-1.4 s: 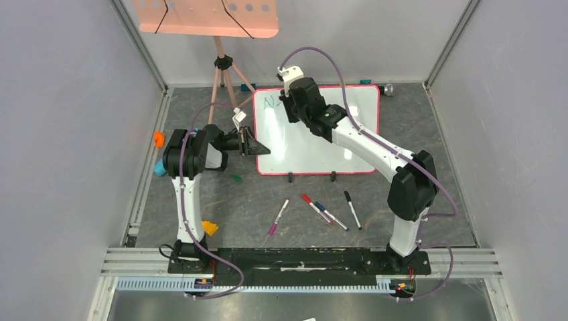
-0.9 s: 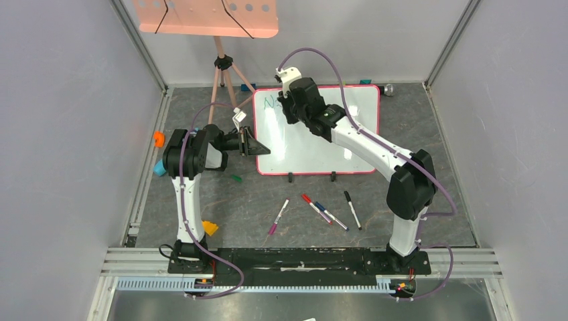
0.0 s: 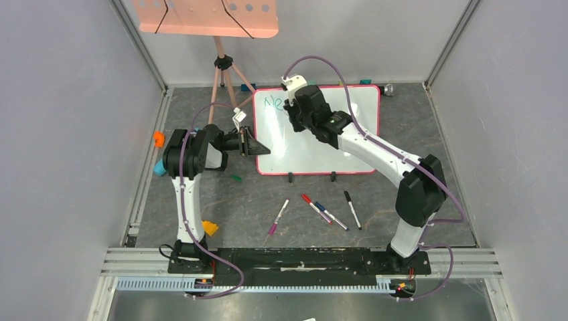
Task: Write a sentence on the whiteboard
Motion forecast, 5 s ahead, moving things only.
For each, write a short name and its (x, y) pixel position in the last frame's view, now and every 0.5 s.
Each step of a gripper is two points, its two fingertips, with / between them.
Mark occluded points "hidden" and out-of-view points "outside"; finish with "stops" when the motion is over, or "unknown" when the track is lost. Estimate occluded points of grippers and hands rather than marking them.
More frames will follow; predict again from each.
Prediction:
green marker: (286, 111) (289, 107) (290, 103) (288, 103) (291, 109) (292, 106) (292, 103) (294, 105) (296, 108) (297, 106) (300, 102)
robot's right gripper: (293, 117)/(294, 117) (295, 113)/(296, 112) (296, 108)/(297, 107) (294, 108)/(295, 107) (298, 116)/(299, 115) (299, 112)/(300, 111) (299, 109)/(300, 108) (299, 109)/(301, 108) (303, 114)/(305, 113) (304, 112)/(305, 112) (305, 106)/(306, 106)

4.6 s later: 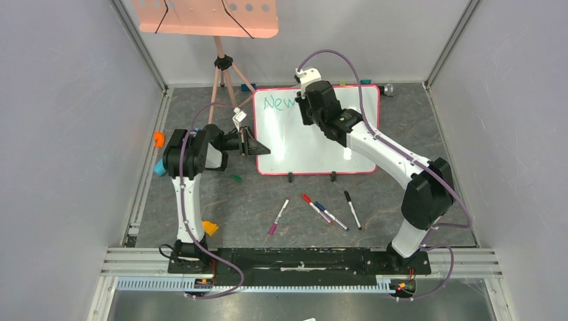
green marker: (297, 105) (302, 100) (309, 105) (317, 111) (325, 118) (327, 121) (325, 123) stops
robot's right gripper: (304, 109)/(306, 109) (305, 104)/(306, 104) (318, 114)/(320, 113) (327, 120)/(329, 120) (328, 120)/(330, 119) (328, 120)/(329, 120) (327, 124)/(328, 124) (323, 124)/(324, 123) (322, 122)/(324, 122) (324, 125)/(326, 125) (324, 126)/(325, 126)

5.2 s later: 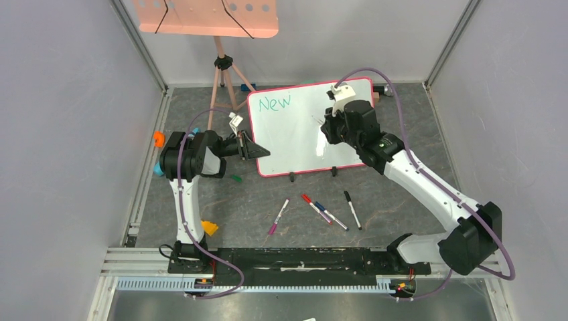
green marker: (322, 125) (320, 121) (318, 117) (317, 117) (315, 117) (312, 111) (310, 109) (308, 110) (309, 111) (311, 108) (312, 107)
robot's right gripper: (323, 127)/(325, 126) (321, 126)/(322, 125) (319, 119)/(320, 119) (319, 118)/(320, 117) (316, 119)/(318, 118) (313, 112)/(314, 112) (311, 111)/(312, 110) (309, 113)/(310, 113) (311, 113)/(312, 112) (313, 109)/(314, 108) (315, 107)/(316, 107)

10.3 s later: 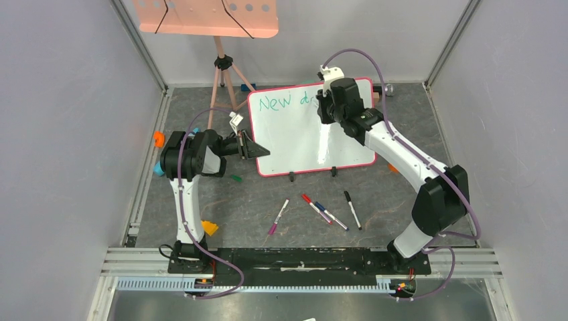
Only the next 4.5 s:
green marker: (319, 108) (322, 106) (321, 104) (328, 103) (334, 102) (329, 106) stops
robot's right gripper: (321, 110)/(322, 110) (325, 111)/(326, 111) (323, 106)/(324, 106) (326, 108)/(327, 108) (336, 102)/(337, 102) (332, 109)/(333, 108) (330, 107)/(332, 106) (329, 109)/(331, 109) (334, 110)/(336, 110) (333, 106)/(334, 106)

